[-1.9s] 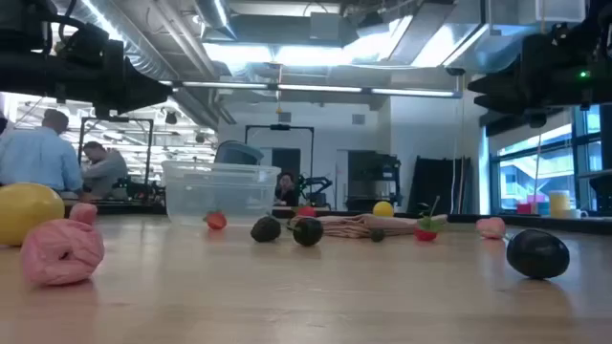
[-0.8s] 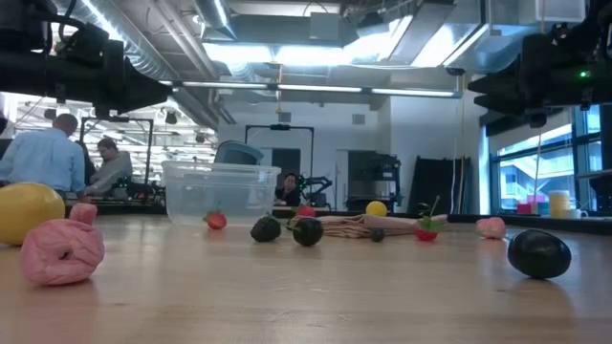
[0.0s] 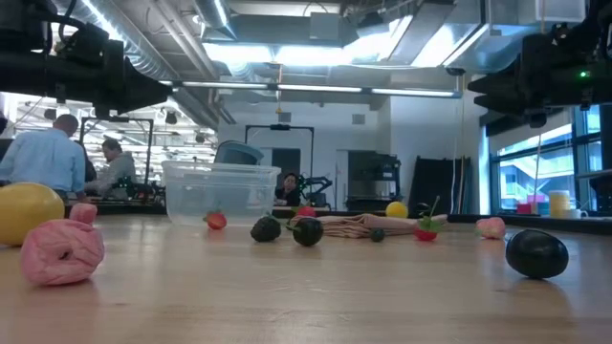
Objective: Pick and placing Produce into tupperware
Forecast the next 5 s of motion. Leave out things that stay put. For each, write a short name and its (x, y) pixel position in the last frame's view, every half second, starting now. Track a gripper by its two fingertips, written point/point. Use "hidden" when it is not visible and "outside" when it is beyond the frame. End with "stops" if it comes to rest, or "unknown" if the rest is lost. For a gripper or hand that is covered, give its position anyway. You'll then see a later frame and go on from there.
small yellow lemon: (397, 211) (397, 211) (387, 210) (377, 210) (373, 210) (378, 210) (389, 211) (393, 211) (390, 211) (379, 210) (375, 210)
robot's left gripper: (169, 100)/(173, 94) (169, 100)/(173, 94) (167, 99)/(172, 94) (168, 97)/(174, 89) (167, 80)/(173, 62) (160, 71)/(162, 63) (108, 124)/(97, 120) (103, 163)/(97, 162) (86, 190)/(92, 195) (62, 225)/(70, 232) (77, 221)/(84, 227)

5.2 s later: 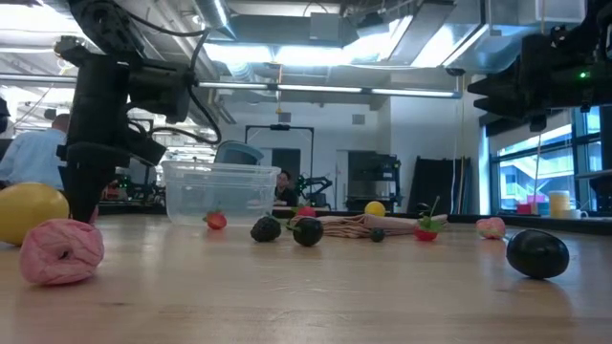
small pink fruit: (85, 215) (87, 215) (137, 156) (179, 136) (208, 176) (223, 203) (219, 212) stops
small yellow lemon: (375, 210) (383, 210) (391, 211) (392, 211) (384, 211) (379, 210) (379, 210) (386, 211) (395, 211) (394, 211) (385, 211)
robot's left gripper: (83, 221)/(86, 226) (85, 222)/(87, 225) (100, 190)/(101, 190) (212, 122)/(214, 120) (227, 175)/(230, 175) (223, 180)/(228, 182) (243, 128)/(230, 128) (251, 120)/(213, 125) (242, 189)/(200, 192) (236, 221)/(195, 221) (229, 226)/(198, 226)

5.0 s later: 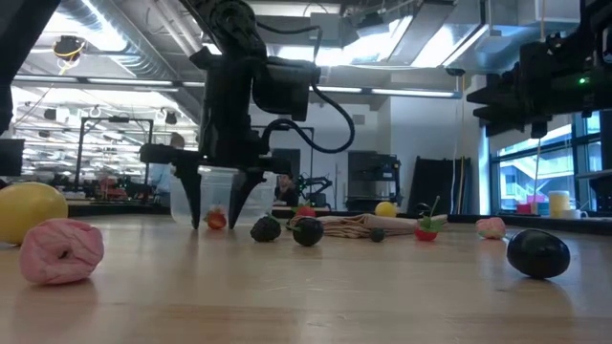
orange-red strawberry: (215, 220) (215, 220) (215, 214) (235, 170) (235, 157) (219, 193) (218, 213) stops
robot's left gripper: (229, 226)/(198, 226) (224, 227)/(203, 227) (222, 227)/(205, 227) (244, 161)/(233, 158) (240, 152)/(237, 151) (217, 186)/(214, 186) (225, 182)/(221, 181) (272, 131)/(271, 128) (327, 128)/(320, 128) (321, 185)/(312, 189) (312, 202)/(303, 206)

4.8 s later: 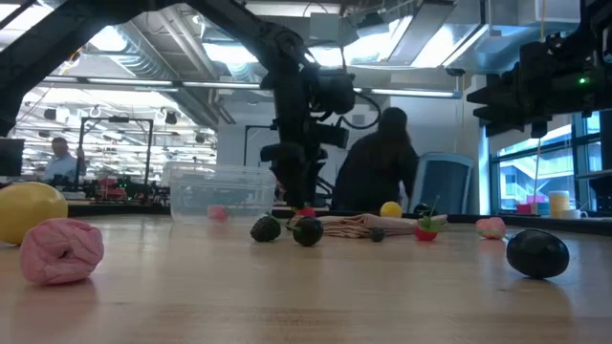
red leafy strawberry: (305, 212) (305, 212) (304, 212) (298, 188) (288, 148) (265, 137) (234, 159) (218, 193) (219, 211) stops
robot's left gripper: (310, 201)/(300, 206) (313, 212)/(303, 217) (309, 216)/(299, 222) (306, 217)/(300, 221) (305, 158)/(301, 160) (263, 128)/(263, 125) (228, 170)/(229, 169) (222, 184)/(224, 183) (268, 111)/(273, 101) (265, 65)/(270, 50) (247, 79)/(250, 62)

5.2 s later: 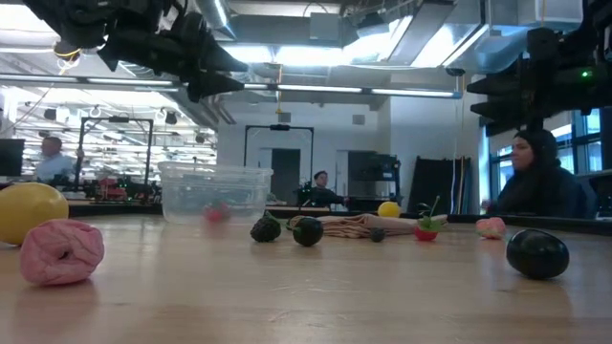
robot's left gripper: (244, 85)/(247, 68) (248, 79)/(251, 60) (273, 38)/(277, 21) (287, 53)/(296, 39) (289, 51)/(297, 36) (284, 66)/(292, 52) (279, 75)/(287, 62) (276, 78)/(284, 68) (275, 80)/(283, 69) (275, 80)/(284, 69) (273, 84)/(281, 73)
robot's right gripper: (467, 89)/(470, 108) (467, 90)/(470, 108) (467, 93)/(470, 106) (469, 95)/(468, 108) (451, 63)/(451, 75) (406, 93)/(419, 97) (391, 149)/(401, 147) (382, 178)/(400, 178) (381, 165)/(401, 162) (372, 159)/(394, 160) (373, 203)/(397, 203)

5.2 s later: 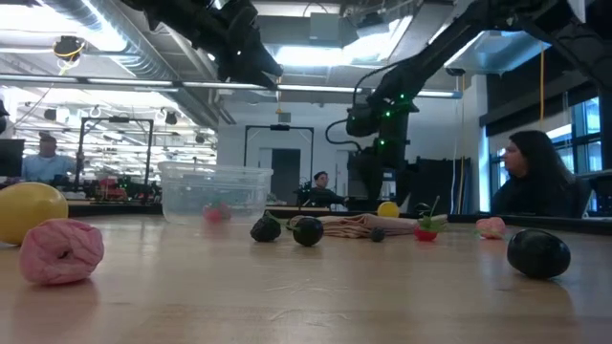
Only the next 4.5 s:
small yellow lemon: (388, 211) (387, 211) (379, 205) (349, 177) (319, 148) (288, 127) (252, 136) (254, 187) (252, 205) (261, 207)
clear plastic tupperware: (215, 193) (215, 193) (215, 193) (215, 193) (215, 193) (215, 193) (215, 193) (225, 190) (231, 195) (231, 195)
robot's left gripper: (273, 84)/(281, 74) (272, 85)/(280, 74) (272, 85)/(280, 74) (272, 85)/(280, 74) (272, 83)/(280, 73) (265, 12)/outside outside outside outside outside
robot's right gripper: (372, 209)/(396, 209) (371, 222)/(395, 221) (372, 222)/(391, 222) (377, 223)/(392, 222) (352, 207)/(365, 214) (263, 105)/(269, 121) (237, 140)/(247, 145) (235, 182)/(246, 187) (240, 158)/(251, 165) (302, 130)/(305, 146)

